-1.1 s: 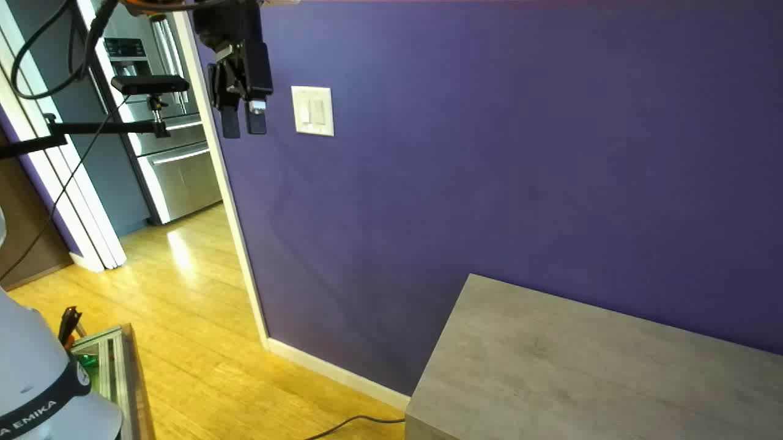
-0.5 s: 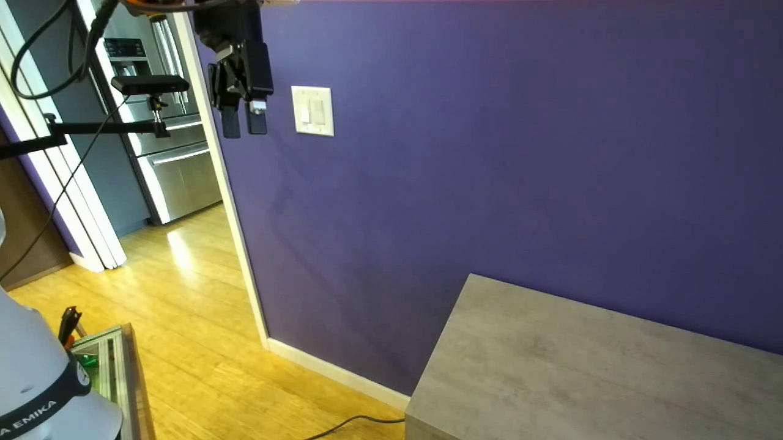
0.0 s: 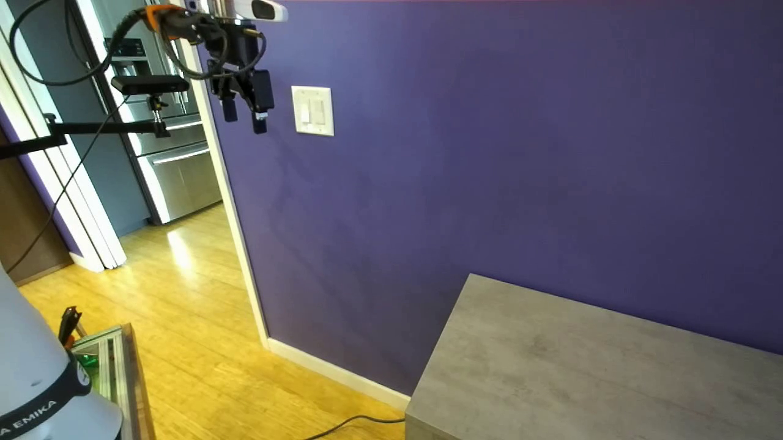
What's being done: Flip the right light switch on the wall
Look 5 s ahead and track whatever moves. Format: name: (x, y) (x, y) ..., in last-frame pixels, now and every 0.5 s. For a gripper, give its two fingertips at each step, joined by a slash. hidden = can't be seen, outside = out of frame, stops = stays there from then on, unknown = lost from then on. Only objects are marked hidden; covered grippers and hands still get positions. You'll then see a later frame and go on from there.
gripper: (261, 133)/(235, 122) (276, 135)/(257, 114) (298, 120)/(290, 107) (299, 105)/(298, 103) (299, 105)/(298, 104) (296, 118)/(296, 118) (307, 116)/(306, 116) (314, 108)/(314, 108) (315, 108)/(315, 108) (304, 114)/(303, 113) (300, 100)/(288, 96)

